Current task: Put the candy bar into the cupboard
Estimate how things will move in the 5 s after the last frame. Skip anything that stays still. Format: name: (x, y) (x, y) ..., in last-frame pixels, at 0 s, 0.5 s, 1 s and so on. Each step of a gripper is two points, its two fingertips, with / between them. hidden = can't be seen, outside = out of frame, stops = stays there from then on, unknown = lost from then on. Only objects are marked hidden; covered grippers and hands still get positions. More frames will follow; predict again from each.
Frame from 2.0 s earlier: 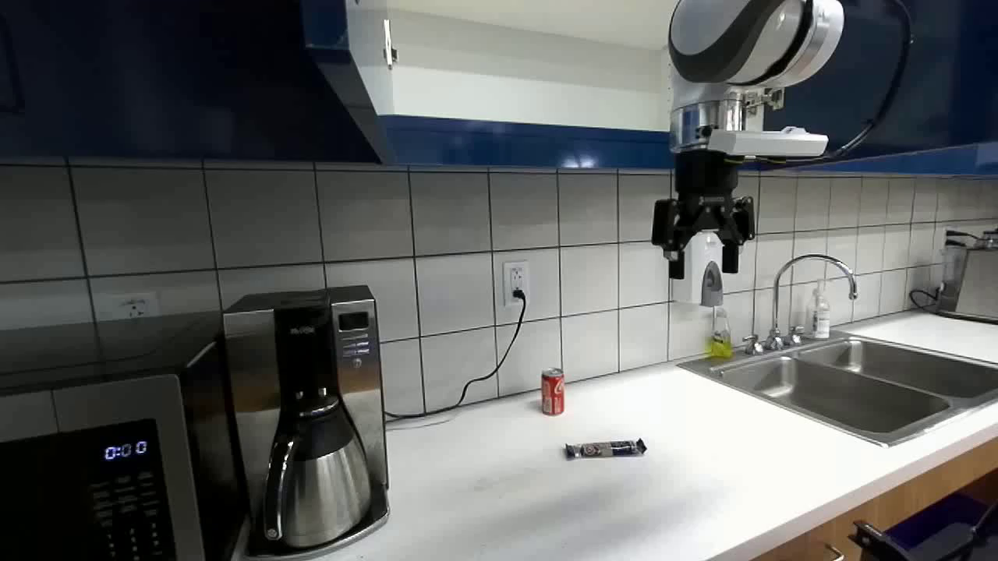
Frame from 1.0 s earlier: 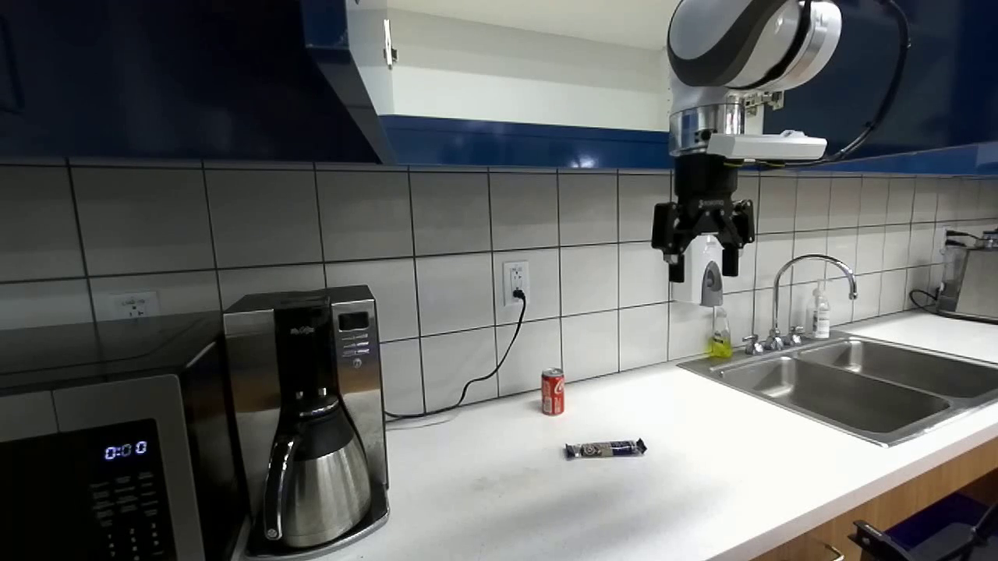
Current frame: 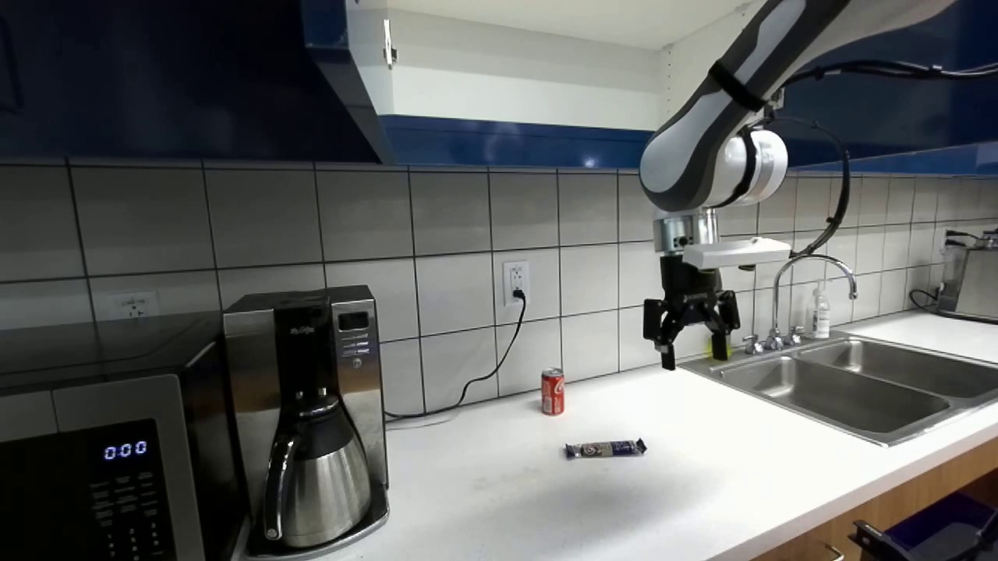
gripper: (717, 360)/(672, 369) (697, 389)/(654, 399) (664, 397)/(625, 407) (643, 406)/(607, 416) (638, 413)/(604, 426) (638, 426)/(605, 441) (634, 425)/(602, 441) (625, 428)/(601, 445) (627, 423)/(611, 443) (620, 426)/(609, 447) (610, 430)/(603, 451)

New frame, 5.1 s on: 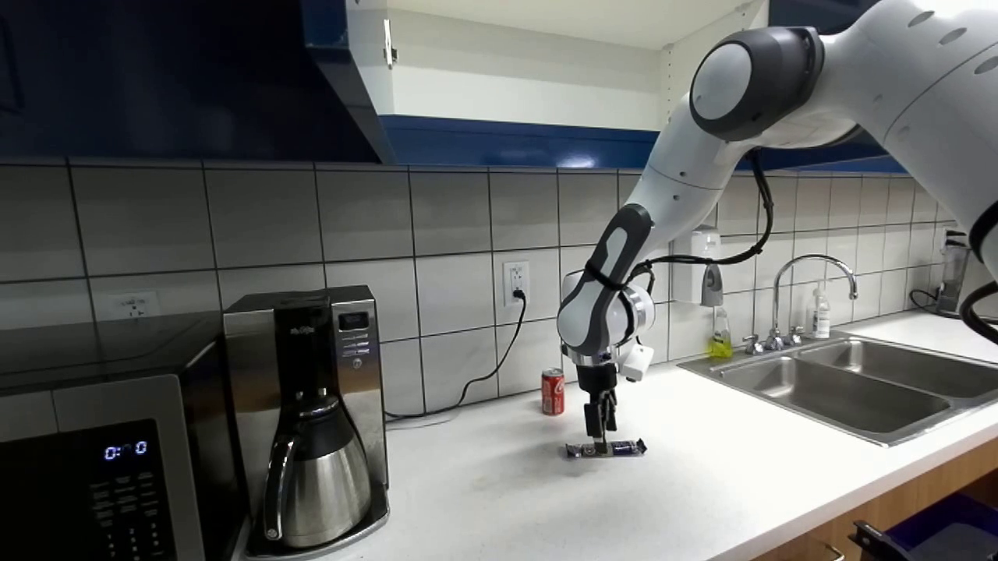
dark wrapped candy bar: (605, 449) (605, 449) (605, 449) (605, 449) (605, 449) (605, 448) (605, 447) (604, 446) (600, 432) (597, 417) (608, 413)
gripper: (610, 431)/(603, 452) (606, 434)/(601, 456) (605, 436)/(601, 457) (604, 437)/(602, 458) (604, 437)/(601, 458) (604, 446)/(603, 456) (604, 446)/(603, 454) (604, 444)/(602, 451) (598, 432)/(591, 440) (595, 412)/(584, 417) (610, 412)/(598, 418)

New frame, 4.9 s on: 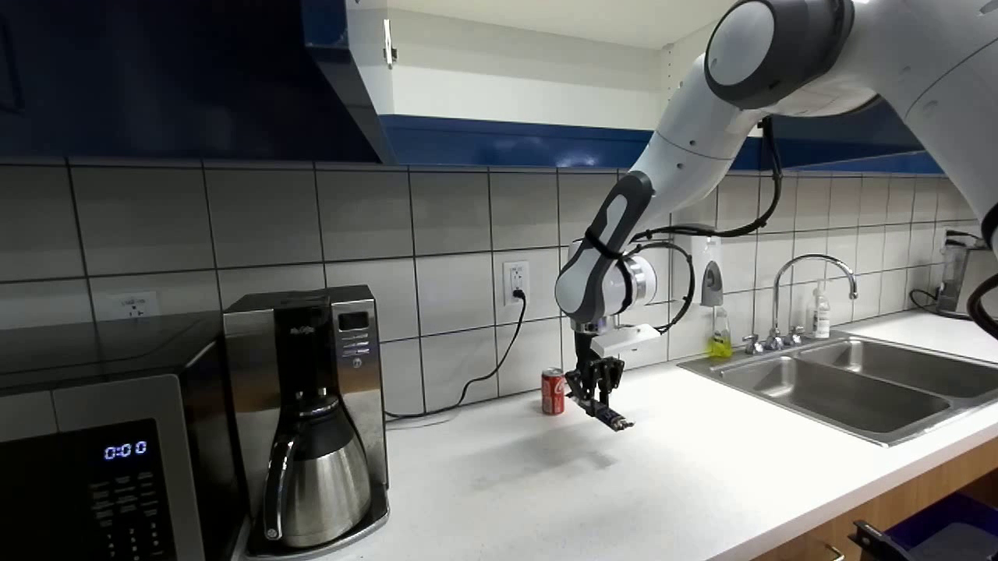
dark wrapped candy bar: (600, 411) (631, 419) (666, 429) (695, 426) (712, 395) (730, 347) (731, 284) (712, 221) (694, 158) (674, 103) (645, 87)
gripper: (603, 410)/(592, 415) (633, 418)/(621, 424) (667, 427)/(654, 433) (700, 430)/(686, 437) (714, 394)/(700, 400) (735, 350)/(721, 356) (733, 284)/(719, 288) (718, 215)/(703, 218) (694, 150)/(679, 152) (674, 105)/(657, 105) (645, 89)/(628, 89)

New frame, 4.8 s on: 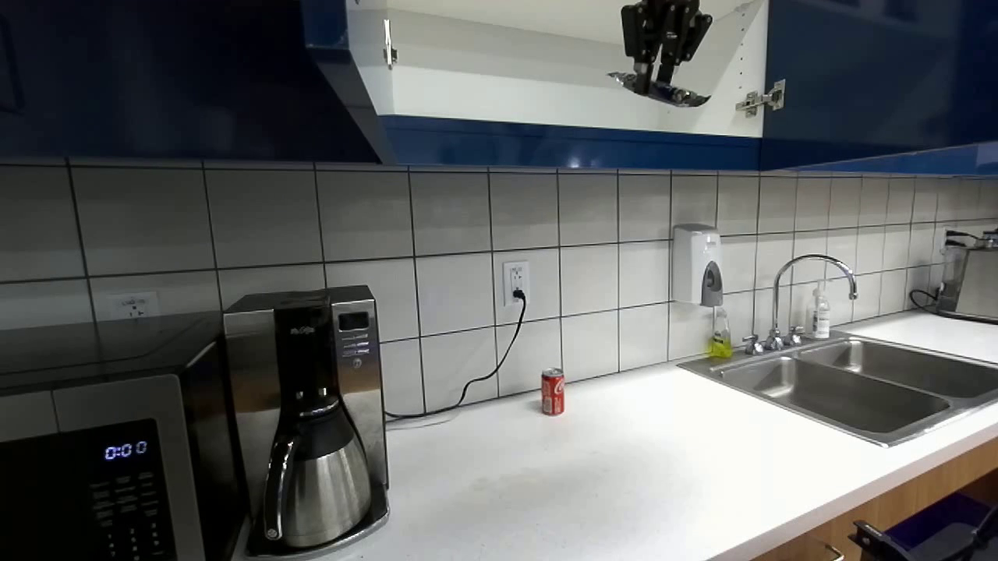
dark wrapped candy bar: (658, 90) (625, 82) (596, 81) (580, 86) (565, 91) (554, 98) (547, 106) (546, 112) (549, 122) stops
gripper: (658, 93)/(641, 93) (626, 85)/(610, 84) (599, 83)/(582, 82) (581, 86)/(565, 85) (569, 94)/(553, 92) (560, 101)/(544, 100) (553, 109)/(538, 108) (551, 110)/(536, 109) (564, 108)/(529, 107) (568, 108)/(528, 107) (576, 107)/(535, 106)

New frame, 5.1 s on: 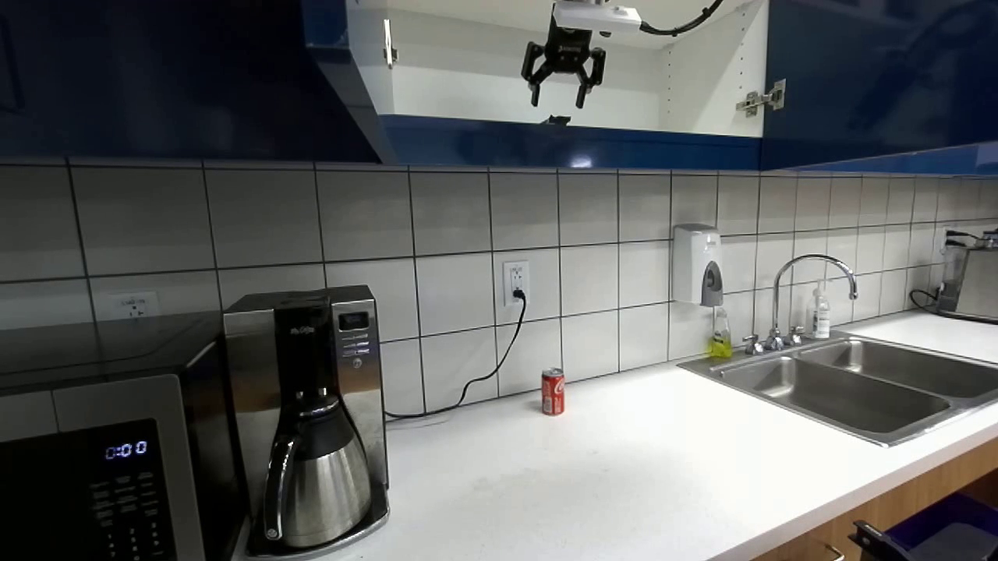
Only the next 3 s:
gripper: (577, 106)/(537, 105) (593, 97)/(551, 96) (618, 89)/(573, 87) (654, 108)/(607, 107) (687, 163)/(638, 165) (713, 218)/(665, 225) (719, 228)/(670, 236)

